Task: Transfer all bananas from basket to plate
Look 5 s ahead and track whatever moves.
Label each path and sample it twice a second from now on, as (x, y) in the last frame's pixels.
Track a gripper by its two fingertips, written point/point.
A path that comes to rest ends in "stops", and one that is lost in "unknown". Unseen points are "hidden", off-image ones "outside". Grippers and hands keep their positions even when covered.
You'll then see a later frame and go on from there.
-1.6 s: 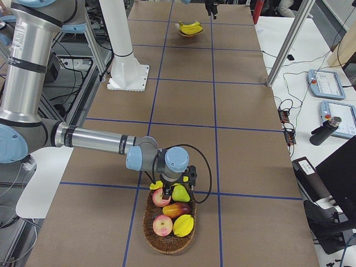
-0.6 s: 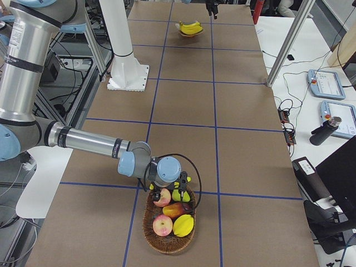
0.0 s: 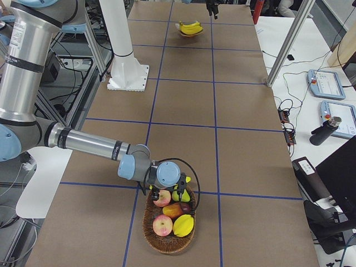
robot's right gripper: (157, 174)/(154, 193) (157, 172)/(154, 191) (157, 172)/(153, 191) (158, 172)/(154, 190) (162, 171)/(159, 189) (162, 171)/(159, 189) (166, 169)/(163, 188) (165, 171)/(162, 189) (165, 172)/(162, 190) stops

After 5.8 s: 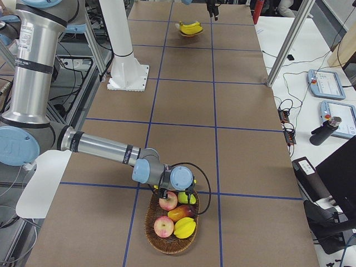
yellow banana: (175, 186) (175, 186) (176, 186) (177, 182) (178, 177) (185, 169) (204, 148) (228, 110) (217, 89) (206, 67) (202, 63)
robot's left gripper: (211, 17)/(216, 20) (211, 17)/(216, 20) (211, 17)/(216, 20) (211, 17)/(216, 20) (211, 17)/(216, 20) (211, 17)/(216, 20) (211, 19)/(215, 23) (212, 24)/(216, 27) (212, 37)/(215, 39) (206, 45)/(208, 43) (197, 52)/(198, 48)
robot's right gripper: (163, 176)/(161, 189) (163, 178)/(161, 189) (162, 180)/(161, 187) (164, 178)/(163, 186) (166, 173)/(165, 181) (165, 168)/(165, 175) (193, 149)/(193, 157) (215, 110)/(216, 116) (207, 85)/(209, 90) (194, 67)/(195, 73) (186, 59)/(187, 65)

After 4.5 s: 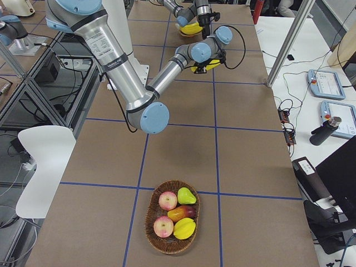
yellow banana: (206, 66) (201, 63) (197, 59) (195, 58) (195, 58) (194, 58) (194, 57) (194, 57) (194, 58) stops
robot's left gripper: (206, 45)/(207, 43) (196, 53)/(197, 48) (192, 56)/(193, 50) (192, 59)/(193, 53) (192, 61)/(194, 56) (193, 61)/(194, 58) (192, 62)/(193, 60) (192, 62)/(193, 60) (192, 63)/(193, 61) (193, 66)/(194, 64) (195, 67)/(197, 65)
robot's right gripper: (193, 67)/(195, 72) (185, 59)/(187, 64) (184, 58)/(185, 63) (183, 57)/(184, 62) (183, 57)/(184, 62) (182, 56)/(183, 62) (182, 56)/(183, 62) (182, 54)/(183, 63) (183, 49)/(184, 63) (187, 45)/(188, 59) (206, 54)/(206, 69)

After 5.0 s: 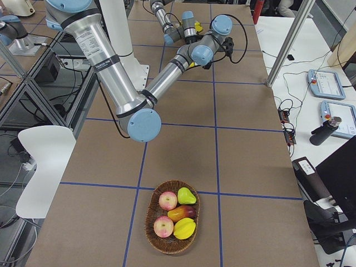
yellow banana: (195, 61) (201, 45) (204, 32) (199, 23) (193, 14) (191, 13) (190, 16) (189, 19) (188, 23) stops
robot's left gripper: (195, 67)/(196, 66) (201, 54)/(202, 53) (203, 33)/(204, 33) (197, 21)/(198, 21) (190, 16)/(191, 16) (189, 17)/(189, 18) (188, 18)/(189, 19) (187, 21)/(187, 22) (187, 22)/(187, 22) (187, 20)/(188, 22) (191, 19)/(192, 21)
robot's right gripper: (204, 52)/(204, 67) (216, 80)/(218, 94) (213, 99)/(217, 113) (211, 105)/(214, 118) (210, 106)/(213, 120) (209, 107)/(212, 121) (209, 107)/(212, 121) (209, 108)/(212, 121) stops

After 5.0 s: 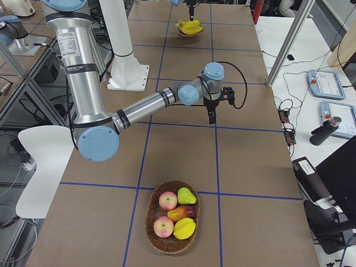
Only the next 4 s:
robot's left gripper: (190, 19)/(191, 21) (200, 14)/(200, 16) (210, 4)/(209, 8) outside outside outside stops
robot's right gripper: (209, 110)/(211, 123) (208, 125)/(211, 139) (201, 153)/(204, 171) (193, 169)/(193, 188) (188, 174)/(186, 194) (184, 173)/(179, 193) stops

